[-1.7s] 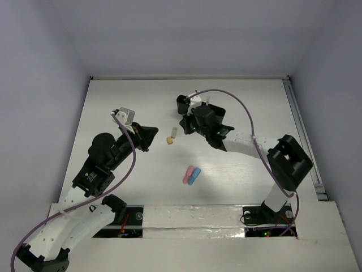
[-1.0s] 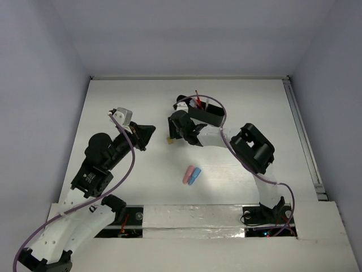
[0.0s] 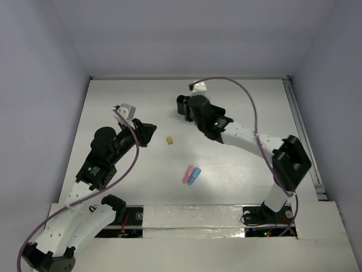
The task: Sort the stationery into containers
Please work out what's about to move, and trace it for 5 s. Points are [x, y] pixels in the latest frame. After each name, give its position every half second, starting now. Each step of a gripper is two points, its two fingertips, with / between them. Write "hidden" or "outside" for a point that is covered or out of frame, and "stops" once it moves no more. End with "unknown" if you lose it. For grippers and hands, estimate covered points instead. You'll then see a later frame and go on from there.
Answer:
pink highlighter: [188, 175] [188, 175] [188, 175] [188, 175] [188, 175] [188, 175] [187, 172] [184, 138] hidden hidden hidden
blue highlighter: [195, 176] [195, 176] [195, 176] [195, 176] [195, 176] [200, 179] [212, 186] [218, 188] stops
robot's left gripper: [153, 125]/[156, 126] [177, 143]/[179, 144] [183, 158]/[190, 161] [183, 162]/[191, 165] [183, 164]/[190, 166] [187, 168]/[193, 171] [190, 168]/[193, 170] [189, 136]/[194, 137] [180, 79]/[185, 78] [182, 87]/[187, 86] [183, 87]/[188, 87]
robot's right gripper: [187, 108]/[190, 107] [215, 102]/[218, 102] [215, 106]/[218, 106] [214, 106]/[219, 106] [214, 109]/[220, 108] [214, 108]/[219, 108] [212, 108]/[218, 108] [216, 113]/[216, 113] [210, 136]/[210, 136] [207, 135]/[207, 135] [206, 135]/[206, 135]

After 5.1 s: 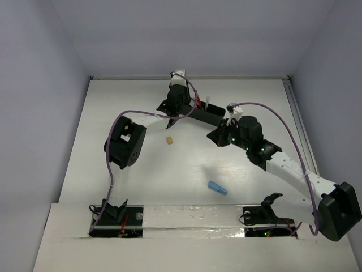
robot's left gripper: [183, 89]/[188, 89] [178, 90]/[192, 90] [162, 81]/[176, 79] [135, 114]/[141, 112] [142, 133]/[147, 132] [176, 156]/[181, 157] [201, 175]/[211, 181] [209, 178]/[221, 186] [211, 191]/[223, 199] [215, 176]/[230, 183] [215, 172]/[225, 177]
robot's right gripper: [206, 135]/[206, 135] [204, 137]/[204, 137] [180, 141]/[189, 138] [166, 144]/[175, 140] [172, 135]/[172, 135] [213, 95]/[215, 95] [216, 109]/[218, 108] [211, 107]/[223, 105] [210, 109]/[227, 108] [210, 116]/[226, 115] [214, 117]/[229, 116]

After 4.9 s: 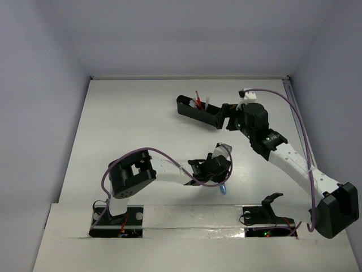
blue highlighter: [222, 185] [221, 190] [221, 193] hidden hidden [222, 187] [224, 183] [224, 182] hidden [226, 182] [226, 183]
robot's left gripper: [215, 172]/[225, 176] [214, 176]/[222, 181] [208, 177]/[224, 185] [205, 192]/[223, 200] [209, 203]/[216, 205] [211, 192]/[214, 193] [214, 170]/[217, 171] [202, 164]/[219, 169] [214, 184]/[233, 187] [217, 180]/[234, 183] [218, 176]/[229, 179]
robot's right gripper: [214, 116]/[229, 115] [212, 118]/[227, 117] [211, 118]/[226, 117] [210, 121]/[224, 118] [210, 123]/[223, 120] [210, 123]/[223, 120] [211, 123]/[224, 121] [230, 115]/[231, 115] [230, 116]/[237, 116] [229, 120]/[237, 118] [230, 120]/[237, 119]

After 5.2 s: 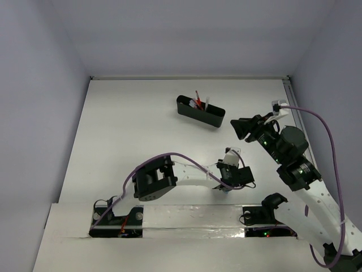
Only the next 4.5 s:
blue highlighter: [226, 183] [225, 183] hidden hidden hidden hidden hidden hidden hidden [183, 105]
robot's left gripper: [221, 177]/[227, 179] [214, 168]/[219, 169] [190, 104]/[195, 103] [174, 76]/[179, 75] [176, 76]/[181, 75] [179, 86]/[184, 86] [181, 88]/[186, 87] [179, 92]/[188, 91] [178, 78]/[195, 75] [156, 93]/[175, 90]
robot's right gripper: [231, 120]/[238, 119] [232, 120]/[239, 119] [233, 121]/[240, 121] [229, 121]/[236, 121] [231, 121]/[232, 121] [231, 121]/[231, 121] [231, 121]/[231, 121] [231, 121]/[231, 121] [231, 121]/[231, 121] [248, 115]/[261, 116]

